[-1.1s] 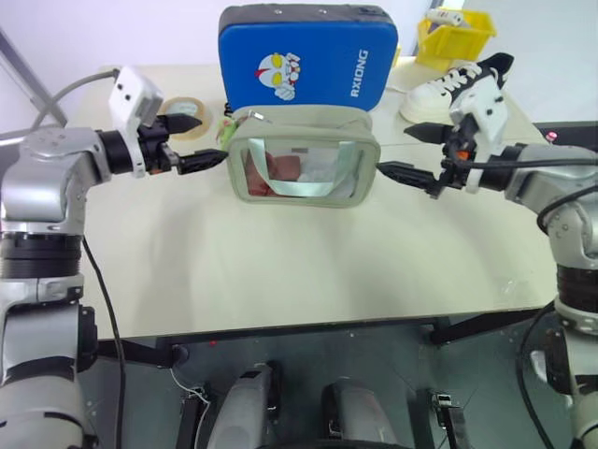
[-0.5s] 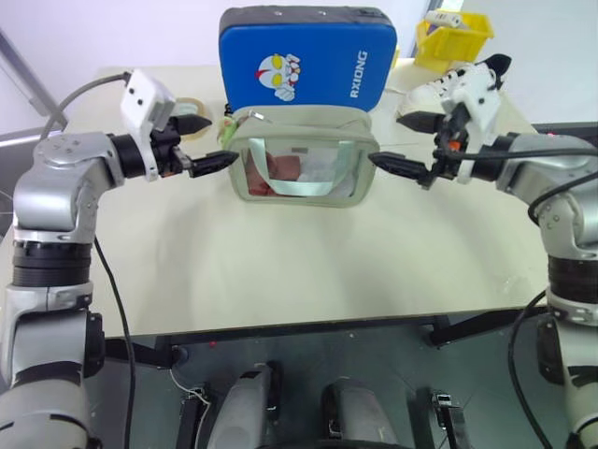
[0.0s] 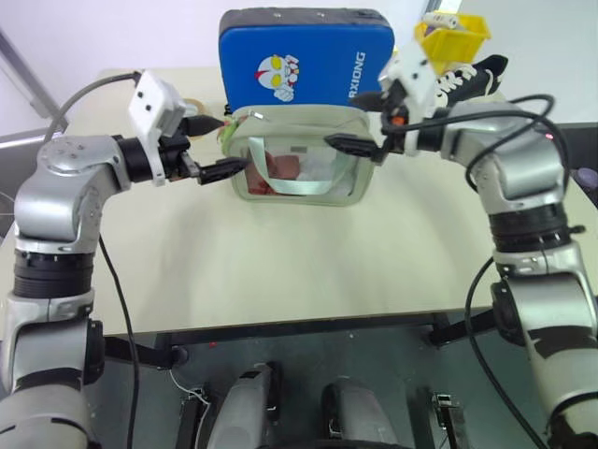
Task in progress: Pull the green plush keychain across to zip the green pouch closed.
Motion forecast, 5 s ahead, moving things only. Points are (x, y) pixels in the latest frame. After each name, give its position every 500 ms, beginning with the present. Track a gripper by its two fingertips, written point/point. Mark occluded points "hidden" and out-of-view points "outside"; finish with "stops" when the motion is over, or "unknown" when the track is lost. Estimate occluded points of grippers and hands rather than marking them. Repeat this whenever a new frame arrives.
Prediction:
green zippered pouch: (301, 156) (300, 159) (296, 182) (291, 186) stops
green plush keychain: (229, 133) (232, 139) (218, 166) (214, 173) (209, 170) (208, 163) (208, 151) (214, 147) (217, 146) (217, 150) (218, 154)
left gripper: (225, 123)/(249, 162) (225, 133)/(251, 171) (187, 117)/(220, 152) (183, 124)/(213, 158) (168, 137)/(198, 170) (176, 143)/(203, 175) (188, 137)/(212, 168) (203, 139)/(212, 154) (203, 138)/(208, 147) (193, 133)/(204, 150) (183, 129)/(201, 153)
right gripper: (348, 101)/(323, 138) (333, 142)/(323, 159) (343, 154)/(326, 171) (335, 165)/(324, 203) (361, 160)/(352, 181) (363, 169)/(353, 182) (361, 176)/(351, 189) stops

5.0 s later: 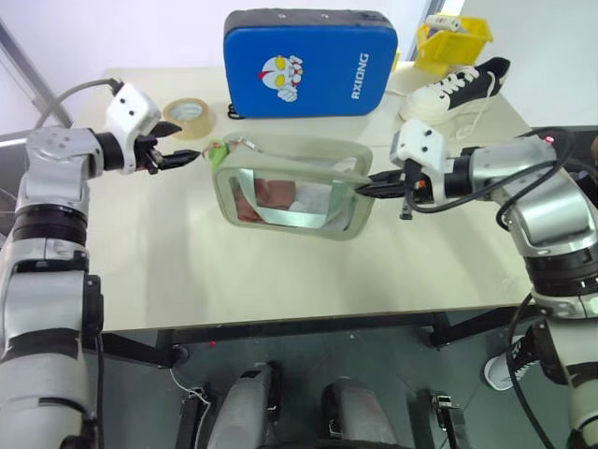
green zippered pouch: (292, 186) (292, 187) (292, 187) (291, 187) (290, 187) (292, 186) (300, 186) (307, 186) (309, 185) stops
green plush keychain: (218, 154) (218, 156) (216, 152) (232, 150) (259, 143) (266, 140) (272, 141) (277, 143) (284, 140) (369, 131) (413, 158)
left gripper: (183, 129)/(201, 153) (203, 131)/(216, 154) (212, 135)/(217, 151) (211, 129)/(215, 143) (205, 106)/(216, 133) (209, 123)/(220, 148) (224, 145)/(233, 162) (238, 166)/(245, 175) (243, 170)/(250, 178) (243, 169)/(250, 176) (246, 168)/(255, 179)
right gripper: (364, 178)/(354, 191) (364, 181)/(354, 194) (364, 181)/(354, 194) (364, 180)/(353, 193) (363, 180)/(352, 193) (345, 162)/(334, 182) (321, 134)/(310, 166) (297, 106)/(286, 149) (279, 133)/(272, 157) (367, 130)/(362, 140) (410, 153)/(405, 163)

